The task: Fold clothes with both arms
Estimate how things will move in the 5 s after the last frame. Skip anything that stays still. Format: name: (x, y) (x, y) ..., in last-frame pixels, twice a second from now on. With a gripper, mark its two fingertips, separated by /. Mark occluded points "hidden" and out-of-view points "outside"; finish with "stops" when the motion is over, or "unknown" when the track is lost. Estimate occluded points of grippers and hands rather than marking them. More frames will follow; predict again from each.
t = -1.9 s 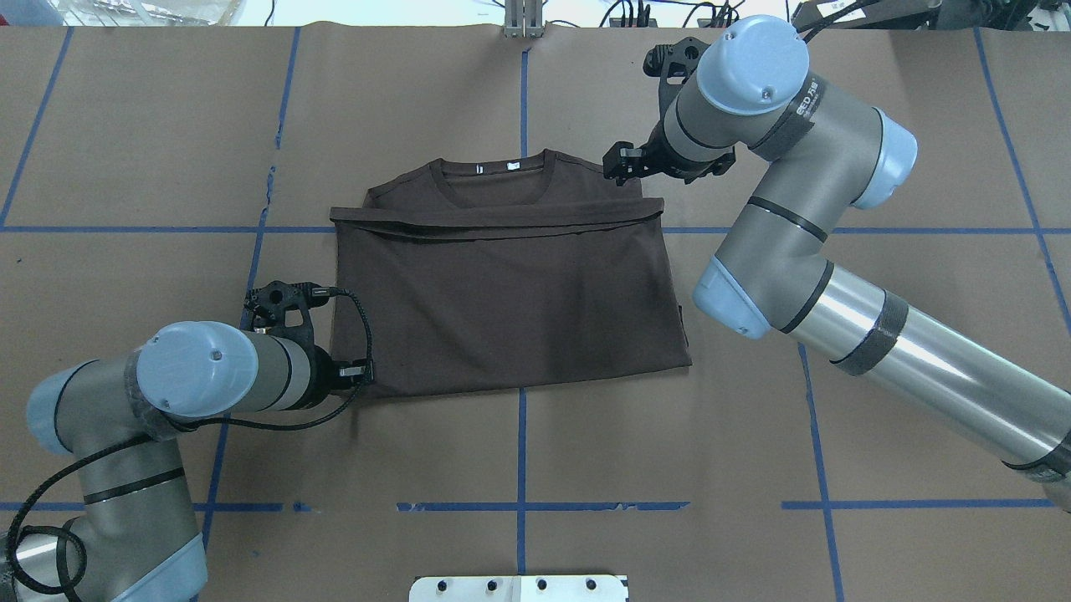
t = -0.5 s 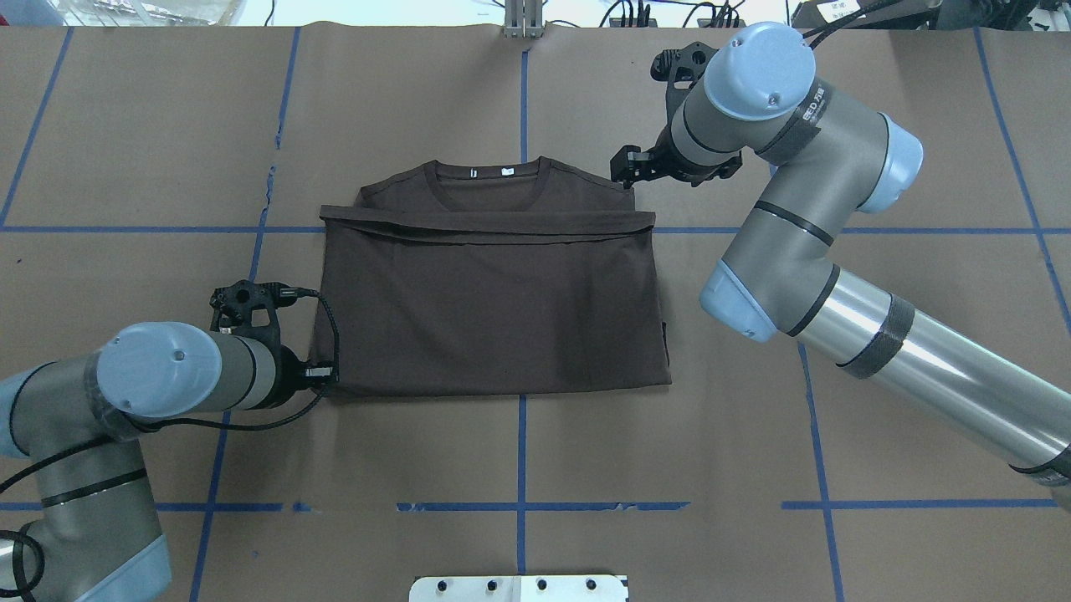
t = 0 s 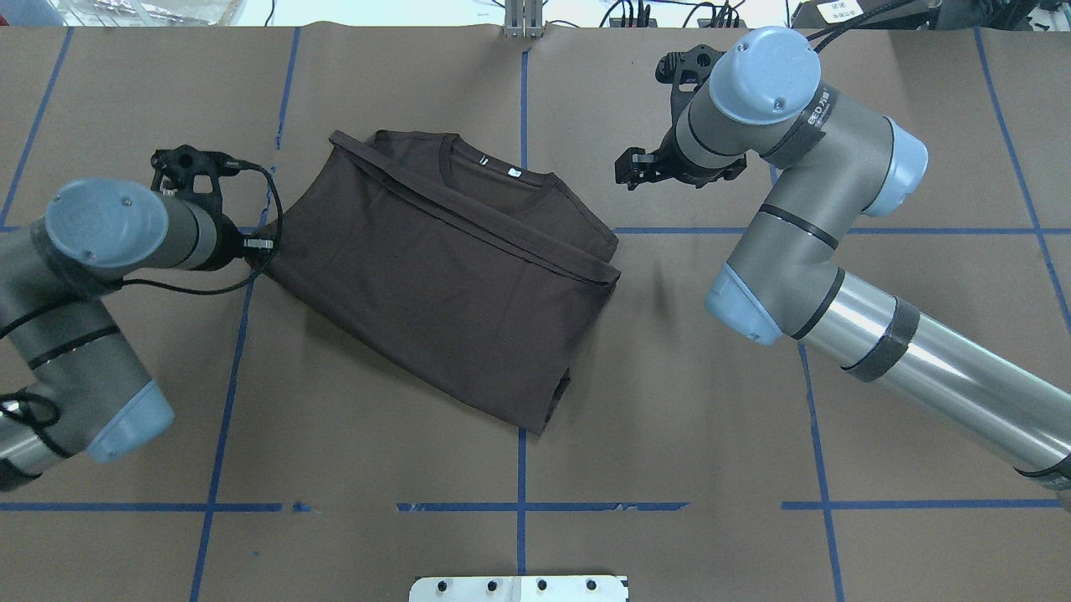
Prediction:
dark brown t-shirt: (449, 273) (416, 231) (383, 201) (382, 202) (382, 202) (382, 202) (382, 202) (382, 202) (382, 202) (385, 204) (408, 217)
robot's left gripper: (254, 252)/(256, 252) (254, 120)/(255, 120) (244, 79)/(252, 80) (234, 104)/(280, 112) (206, 126)/(261, 137) (200, 131)/(255, 141) (197, 133)/(252, 144) stops
robot's right gripper: (632, 183)/(694, 181) (632, 181)/(695, 179) (634, 185)/(696, 183) (572, 192)/(633, 198) (507, 192)/(554, 205) (489, 194)/(532, 205) (498, 203)/(536, 212) (499, 213)/(534, 220) (501, 216)/(532, 223) (515, 218)/(516, 219) (544, 234)/(546, 234)

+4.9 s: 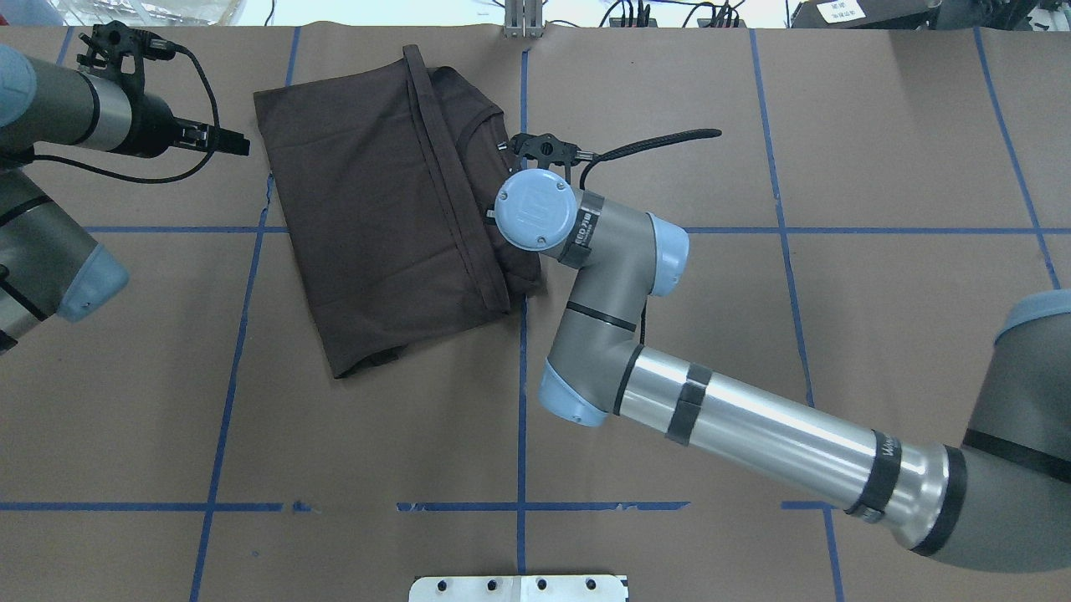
dark brown t-shirt: (395, 209) (473, 259) (545, 315) (556, 321) stops
robot's right gripper: (533, 228)/(534, 228) (599, 308)/(600, 308) (672, 379)/(673, 379) (658, 395)/(690, 393) (622, 440)/(685, 419) (594, 470)/(652, 442) (609, 473)/(638, 456) (610, 470)/(632, 457) (619, 451)/(621, 451) (627, 450)/(628, 449) (672, 456)/(673, 455)

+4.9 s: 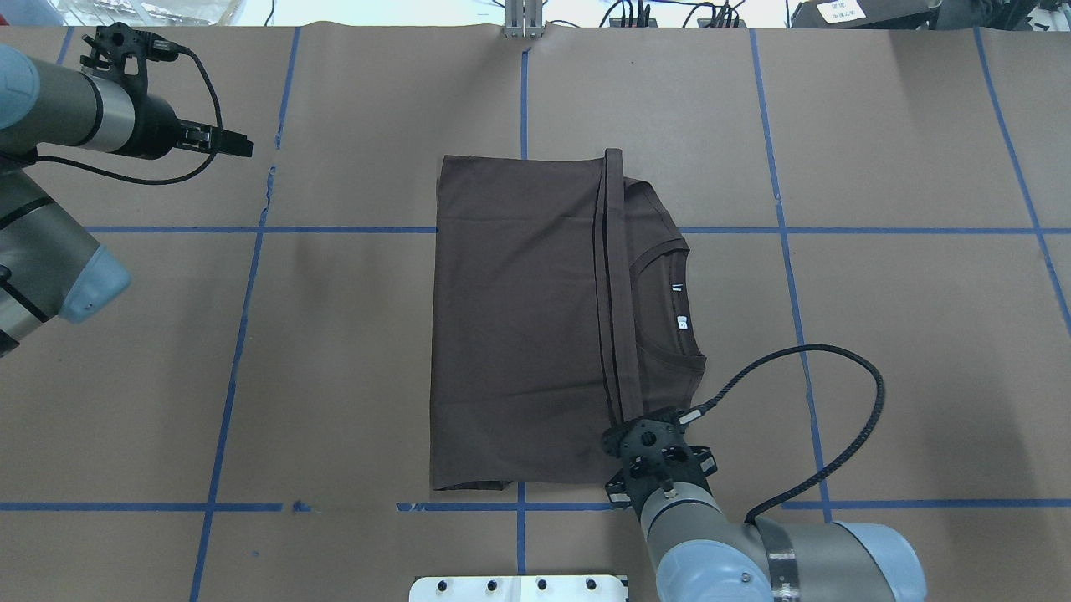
robot's left gripper: (197, 140)/(251, 150) (196, 140)/(251, 150) (195, 141)/(250, 150) (234, 193)/(288, 195) (311, 330)/(363, 313) (389, 426)/(416, 407) (436, 479)/(460, 463) (439, 496)/(464, 480) (447, 501)/(472, 485) (452, 501)/(475, 487) (465, 497)/(466, 496)
robot's right gripper: (665, 453)/(667, 453) (685, 467)/(687, 467) (646, 478)/(690, 471) (611, 469)/(678, 462) (627, 417)/(690, 426) (656, 368)/(713, 388) (666, 357)/(722, 379) stops

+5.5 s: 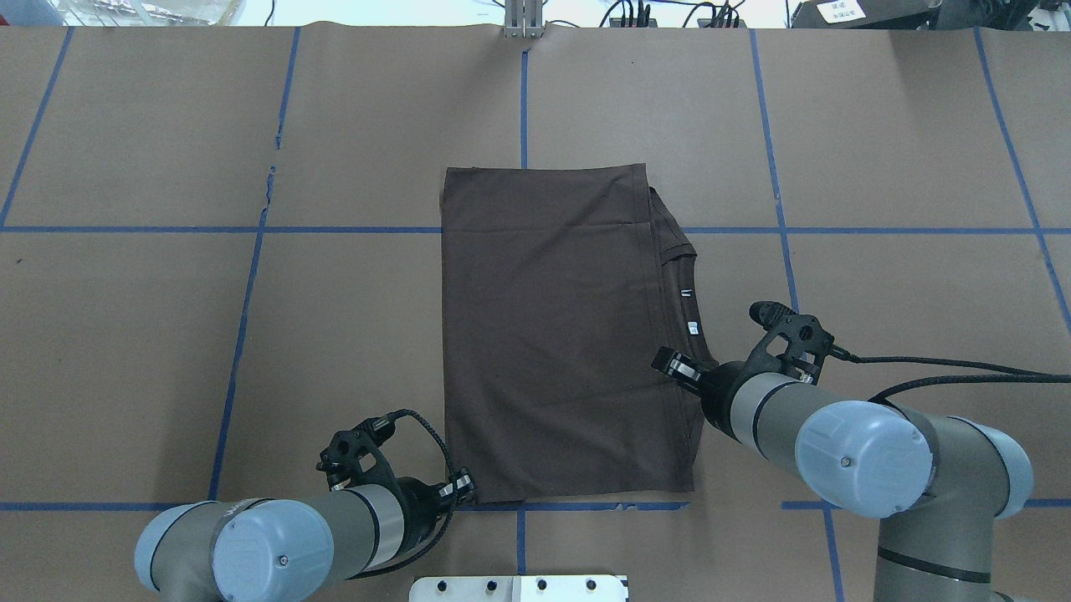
dark brown t-shirt: (571, 333) (571, 333) (571, 333) (571, 333) (571, 333) (571, 333) (571, 333) (568, 336) (565, 341) (562, 346) (550, 353)
robot's left gripper: (468, 494)/(469, 493) (471, 493)/(472, 492) (475, 492)/(476, 492) (475, 492)/(476, 491) (475, 493)/(476, 492) (475, 493)/(476, 493) (476, 493)/(477, 493) (477, 493)/(478, 493) (477, 490)/(478, 490) (457, 498)/(458, 497) (396, 530)/(397, 529)
robot's right gripper: (661, 360)/(704, 383) (657, 396)/(702, 420) (662, 438)/(702, 457) (664, 450)/(698, 465) (667, 448)/(700, 463) (669, 447)/(702, 461) (669, 447)/(698, 460) (673, 448)/(686, 455) (676, 450)/(679, 451) (664, 450)/(667, 451) (678, 499)/(681, 500)

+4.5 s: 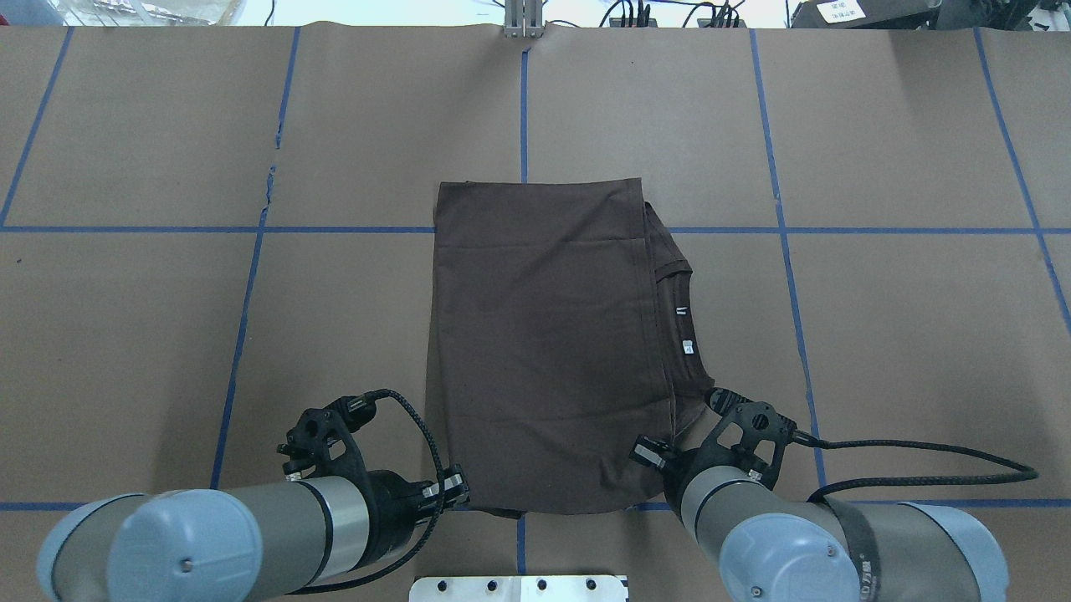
dark brown t-shirt: (562, 346) (550, 353) (538, 361) (525, 368) stops
robot's left gripper: (456, 499)/(457, 498) (396, 529)/(397, 528) (388, 424)/(389, 423) (391, 325)/(392, 324) (403, 295)/(404, 295) (405, 296)/(406, 296) (408, 295)/(409, 295) (397, 290)/(416, 286) (351, 265)/(413, 258) stops
robot's right gripper: (664, 451)/(667, 452) (677, 499)/(681, 500) (632, 417)/(636, 419) (626, 349)/(629, 350) (614, 320)/(617, 321) (610, 318)/(613, 320) (613, 310)/(616, 311) (600, 294)/(633, 305) (554, 306)/(616, 322) (545, 350)/(609, 350) (556, 357)/(618, 349)

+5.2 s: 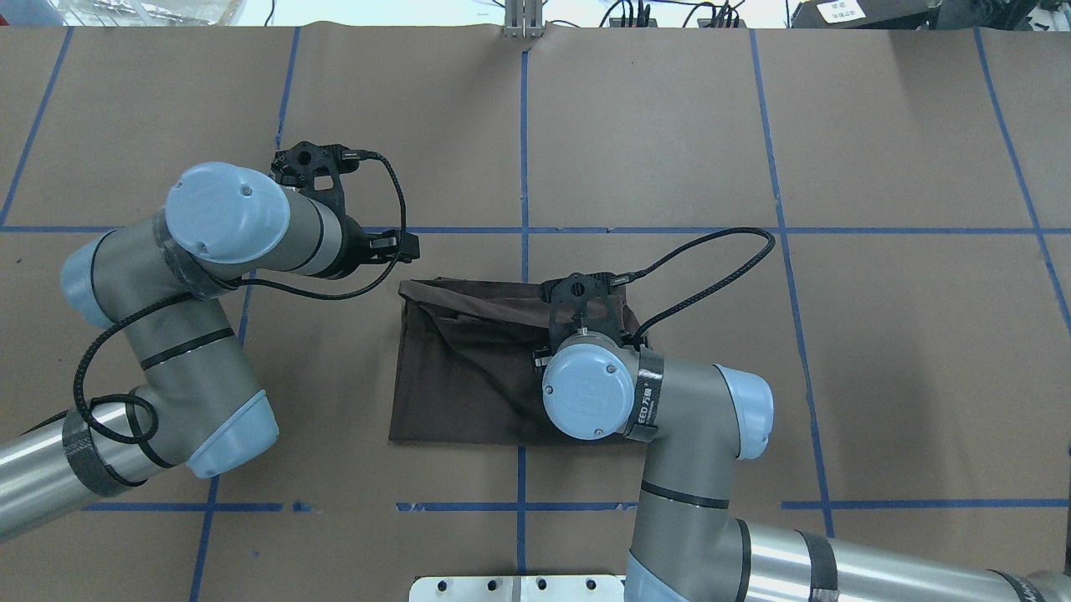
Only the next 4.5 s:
robot's left gripper: (345, 261)/(408, 255) (345, 262)/(407, 256) (346, 267)/(408, 261) (371, 310)/(432, 308) (396, 353)/(456, 352) (396, 340)/(456, 338) (388, 284)/(447, 279) (359, 214)/(418, 212) (324, 196)/(385, 202) (321, 198)/(381, 203)
robot's right gripper: (561, 347)/(622, 339) (592, 290)/(652, 280) (611, 211)/(670, 205) (600, 195)/(661, 190) (600, 196)/(662, 191) (601, 197)/(662, 192) (604, 199)/(664, 194) (590, 204)/(651, 200) (545, 249)/(605, 252) (558, 282)/(598, 282)

